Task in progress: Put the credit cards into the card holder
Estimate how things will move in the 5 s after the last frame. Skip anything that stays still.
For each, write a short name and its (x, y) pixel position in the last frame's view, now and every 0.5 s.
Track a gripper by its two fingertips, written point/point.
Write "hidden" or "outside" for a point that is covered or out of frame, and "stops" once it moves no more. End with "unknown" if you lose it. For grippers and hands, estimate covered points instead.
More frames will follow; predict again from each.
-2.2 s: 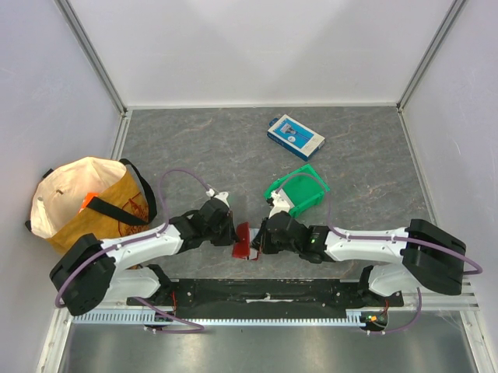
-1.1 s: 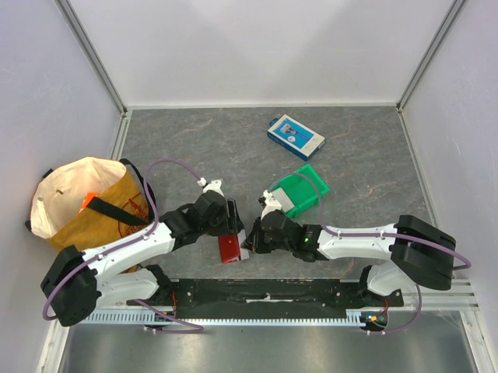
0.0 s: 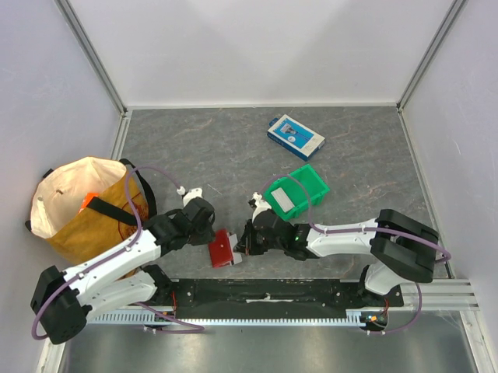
red card holder: (222, 249) (222, 248) (233, 244) (246, 238) (242, 236) (234, 236) (235, 236) (243, 234) (254, 232) stops
grey credit card with black stripe: (233, 249) (233, 249) (238, 246) (244, 239) (241, 237) (237, 239) (238, 238) (252, 233) (267, 230) stops
robot's left gripper: (208, 236)/(214, 235) (204, 250)/(204, 250) (221, 248)/(221, 248) (237, 239)/(237, 239) (223, 238)/(230, 236) (218, 227)/(234, 224) (222, 227)/(223, 227) (215, 240)/(215, 240) (221, 237)/(226, 236) (218, 240)/(231, 238) (226, 234)/(240, 231)
robot's right gripper: (235, 250)/(235, 250) (234, 250)/(234, 250) (236, 246)/(236, 246) (245, 244)/(245, 244) (239, 239)/(239, 239) (237, 238)/(237, 238) (237, 238)/(237, 238) (252, 237)/(252, 237) (265, 227)/(265, 227) (267, 232)/(267, 232) (266, 232)/(266, 232)

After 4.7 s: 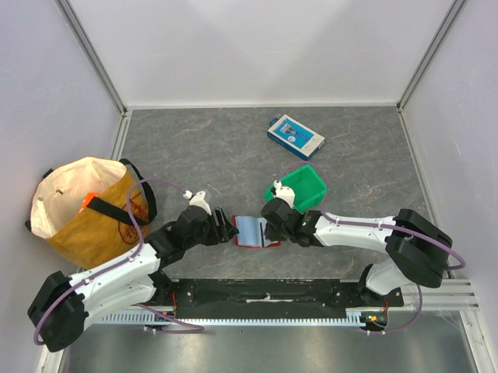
grey credit card with black stripe: (268, 232) (268, 232) (268, 232) (269, 226) (259, 232) (260, 234) (259, 233) (260, 235) (259, 236) (257, 236) (254, 236)
robot's left gripper: (223, 233)/(237, 230) (227, 236)/(241, 233) (234, 237)/(234, 237) (231, 241)/(231, 241) (230, 243)/(230, 243) stops
robot's right gripper: (266, 232)/(266, 232) (266, 232)/(266, 232) (266, 232)/(266, 232) (268, 226)/(268, 226) (256, 231)/(256, 231) (257, 234)/(257, 234) (257, 234)/(257, 234) (258, 234)/(258, 234) (255, 235)/(255, 235) (254, 237)/(254, 237) (251, 236)/(251, 236)

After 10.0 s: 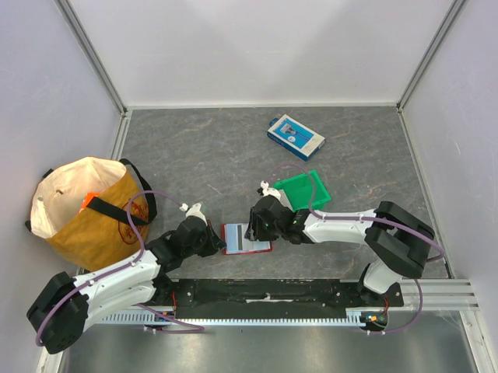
grey credit card with black stripe: (247, 237) (246, 237) (244, 237) (239, 238) stops
robot's right gripper: (246, 236)/(255, 235) (241, 236)/(250, 235) (240, 236)/(249, 235) (236, 238)/(241, 237) (244, 218)/(258, 216) (276, 197)/(295, 196) (274, 201)/(294, 199) (271, 204)/(290, 201) (270, 203)/(288, 200) (271, 201)/(287, 199) (277, 199)/(284, 198)

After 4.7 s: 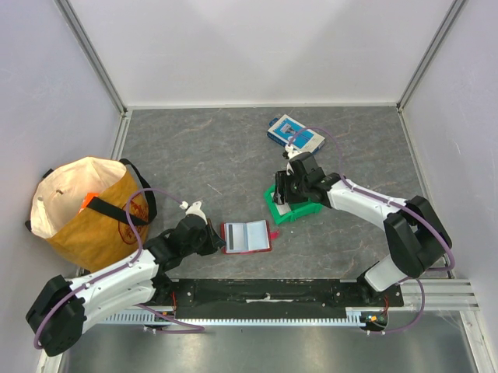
red card holder: (247, 237) (247, 237) (247, 237) (247, 237) (247, 237) (247, 237) (248, 237) (250, 236) (256, 235) (262, 234) (264, 236)
grey credit card with black stripe: (237, 237) (237, 237) (237, 237) (237, 237) (237, 237) (237, 237) (238, 237) (240, 236) (246, 233) (253, 230) (254, 231)
green plastic bin: (295, 200) (294, 200) (293, 200) (293, 200) (293, 200) (293, 200) (289, 202) (288, 202) (287, 204) (287, 207) (288, 209)
stack of credit cards: (281, 203) (280, 203) (279, 203) (279, 203) (279, 203) (279, 204) (276, 205) (276, 206) (278, 209) (281, 213) (282, 216)
robot's left gripper: (225, 243)/(225, 243) (225, 243)/(225, 243) (225, 243)/(225, 243) (225, 243)/(225, 243) (225, 243)/(225, 243) (226, 243)/(226, 243) (226, 244)/(226, 244) (228, 242)/(228, 242) (238, 234)/(238, 234) (243, 228)/(243, 228) (243, 228)/(243, 228)
robot's right gripper: (274, 201)/(286, 199) (279, 199)/(284, 198) (282, 198)/(284, 197) (288, 198)/(289, 198) (284, 196)/(296, 196) (274, 197)/(293, 197) (271, 202)/(289, 202) (270, 202)/(287, 202) (266, 200)/(283, 198) (267, 206)/(282, 202) (268, 210)/(281, 206)

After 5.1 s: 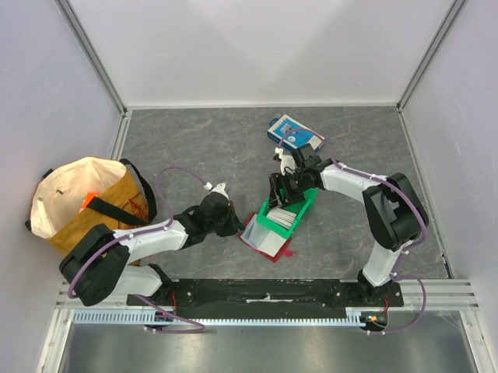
red card holder: (265, 236) (257, 237) (249, 236) (245, 238) stops
grey credit card with black stripe: (254, 231) (247, 232) (240, 233) (235, 237) stops
green plastic bin: (288, 209) (295, 202) (299, 198) (299, 198) (300, 198) (300, 198) (300, 198) (301, 199) (303, 199) stops
stack of credit cards: (282, 217) (286, 207) (289, 202) stops
robot's left gripper: (244, 227)/(244, 227) (240, 228)/(240, 228) (230, 233)/(230, 233) (220, 235)/(231, 233) (246, 211)/(256, 208) (264, 214)/(269, 213) (274, 213)/(277, 211) (275, 214)/(277, 213) (275, 207)/(277, 207) stops
robot's right gripper: (268, 209)/(281, 206) (277, 195)/(295, 195) (281, 189)/(300, 192) (284, 191)/(302, 192) (287, 190)/(307, 190) (288, 190)/(310, 190) (283, 190)/(304, 192) (278, 197)/(298, 198) (274, 203)/(292, 205) (277, 198)/(296, 199) (273, 198)/(292, 199)

